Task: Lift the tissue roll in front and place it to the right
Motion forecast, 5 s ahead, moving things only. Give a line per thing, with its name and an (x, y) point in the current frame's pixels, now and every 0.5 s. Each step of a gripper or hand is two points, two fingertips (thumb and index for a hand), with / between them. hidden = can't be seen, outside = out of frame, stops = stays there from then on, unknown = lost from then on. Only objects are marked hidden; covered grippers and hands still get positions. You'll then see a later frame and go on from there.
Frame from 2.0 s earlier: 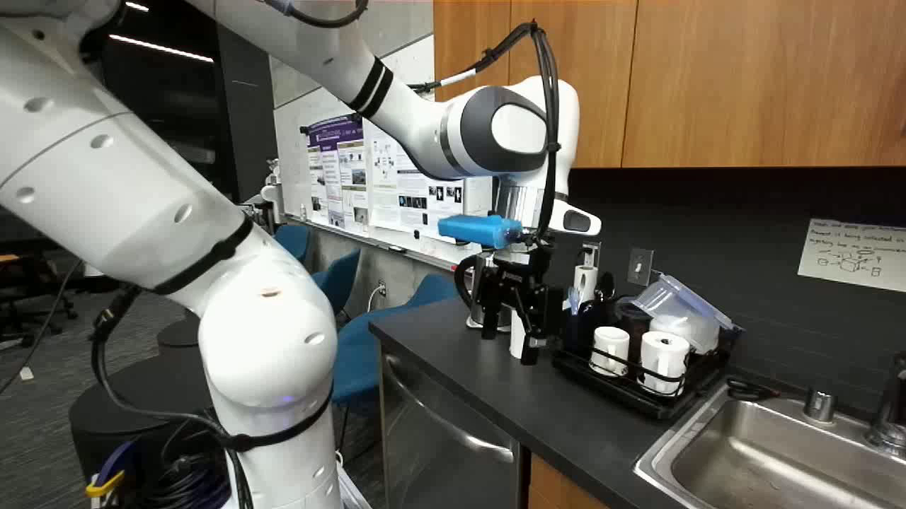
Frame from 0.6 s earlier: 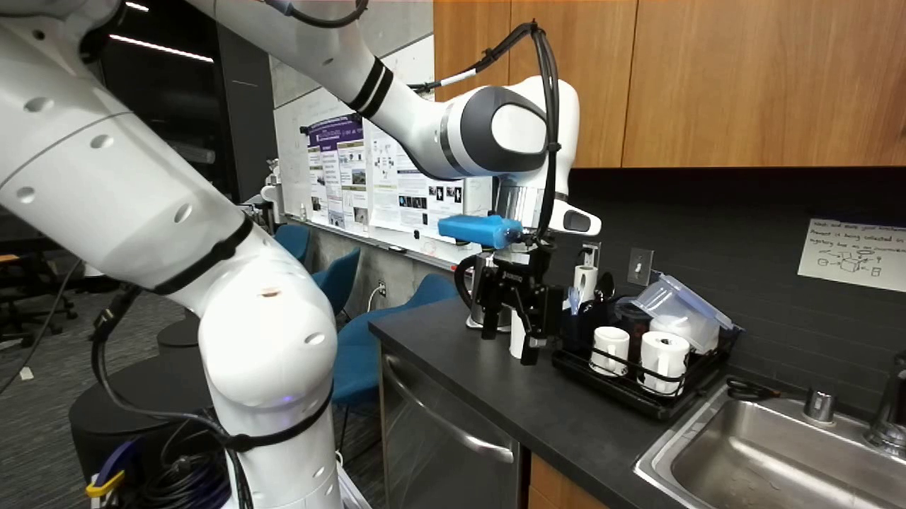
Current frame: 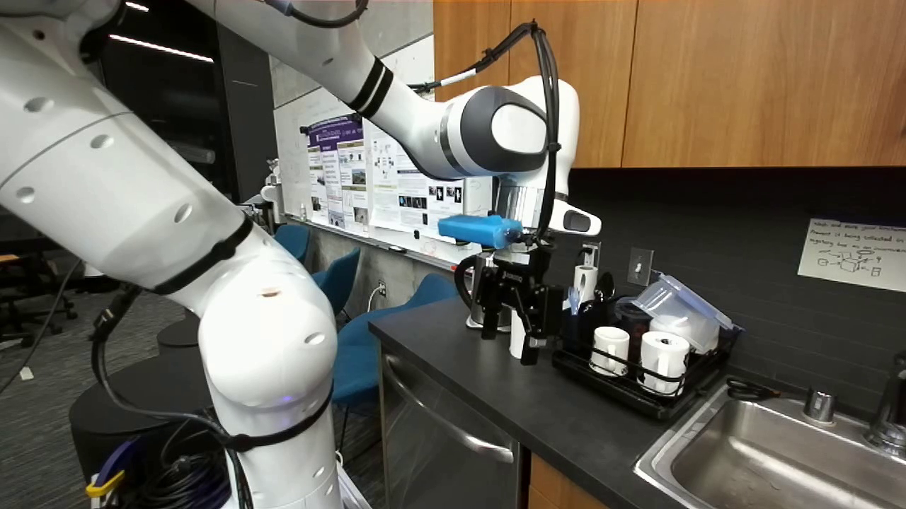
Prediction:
human hand holding controller: outside outside outside (16, 299)/(28, 311) (51, 291)/(72, 308) (65, 307)/(83, 320) (62, 313)/(84, 328) (26, 289)/(41, 326) (6, 297)/(26, 323) (13, 286)/(33, 328) (20, 294)/(37, 338)
gripper: (528, 366)/(490, 343) (550, 331)/(508, 314) (545, 288)/(503, 281) (509, 246)/(473, 243) (500, 227)/(467, 227) (521, 223)/(489, 226) (531, 232)/(499, 233) stops

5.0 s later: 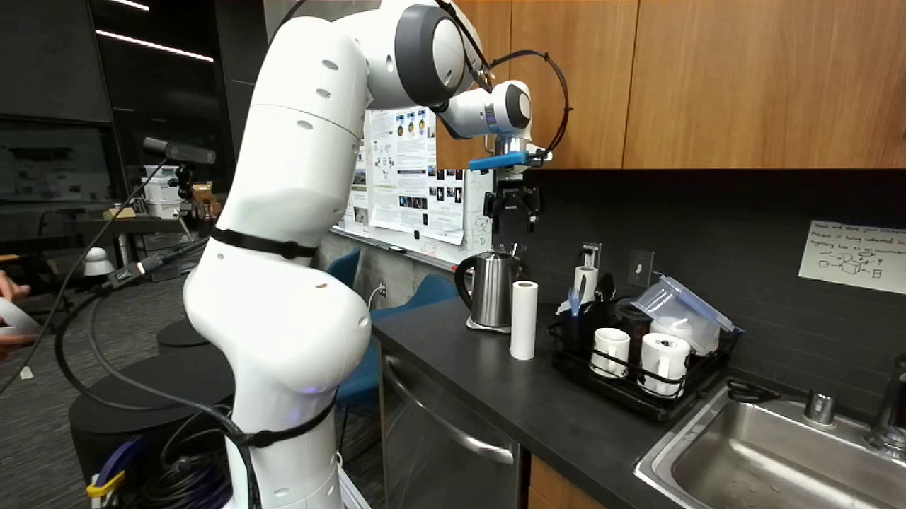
human hand holding controller: (20, 294)/(37, 338) (14, 302)/(32, 350) (13, 321)/(35, 362) (12, 342)/(39, 374) (11, 362)/(42, 386) (11, 381)/(42, 402) (18, 379)/(57, 385) (19, 406)/(63, 410) (19, 406)/(63, 411) (14, 393)/(56, 395) (11, 391)/(51, 398)
gripper: (529, 234)/(497, 235) (529, 234)/(497, 235) (533, 239)/(501, 238) (538, 247)/(508, 243) (514, 258)/(485, 254) (521, 276)/(492, 273) (531, 272)/(503, 270) (527, 270)/(499, 267) (533, 287)/(506, 283) (544, 284)/(517, 281) (544, 276)/(518, 272)

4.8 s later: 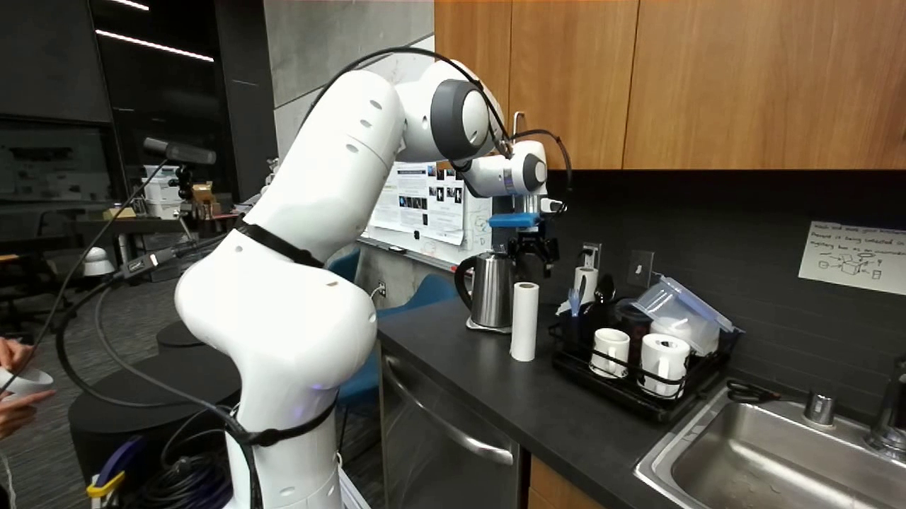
white paper towel roll: (524, 321) (524, 321) (524, 321) (524, 321) (522, 321) (521, 309) (519, 297) (515, 291) (515, 304) (529, 323) (543, 333)
human hand holding controller: (13, 392)/(55, 393) (7, 390)/(45, 406) (7, 407)/(44, 426) (7, 406)/(37, 426) (6, 392)/(38, 411) outside outside outside outside outside outside
gripper: (546, 277)/(520, 274) (539, 276)/(513, 273) (535, 286)/(511, 282) (534, 295)/(510, 290) (531, 296)/(513, 293) (532, 283)/(514, 280) (531, 259)/(513, 257) (522, 261)/(504, 260) (520, 274)/(504, 272) (537, 289)/(520, 287) (562, 302)/(546, 297)

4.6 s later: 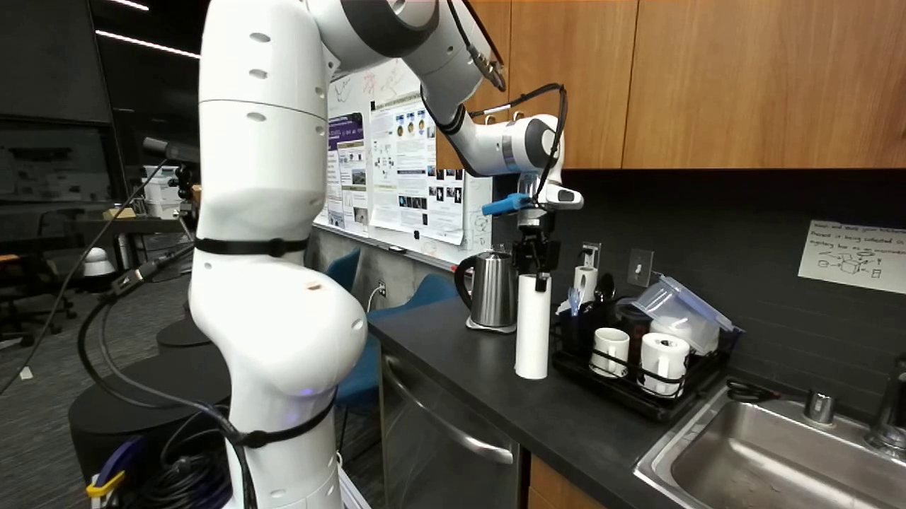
white paper towel roll: (532, 327) (546, 334) (559, 342) (572, 349) (575, 350) (576, 348) (574, 349) (574, 356) stops
gripper: (541, 293)/(524, 290) (568, 302)/(551, 298) (580, 312)/(563, 305) (579, 322)/(563, 313) (582, 322)/(565, 314) (583, 321)/(565, 312) (582, 322)/(563, 313) (583, 323)/(562, 314) (588, 319)/(560, 307) (583, 313)/(556, 301) (533, 261)/(511, 253)

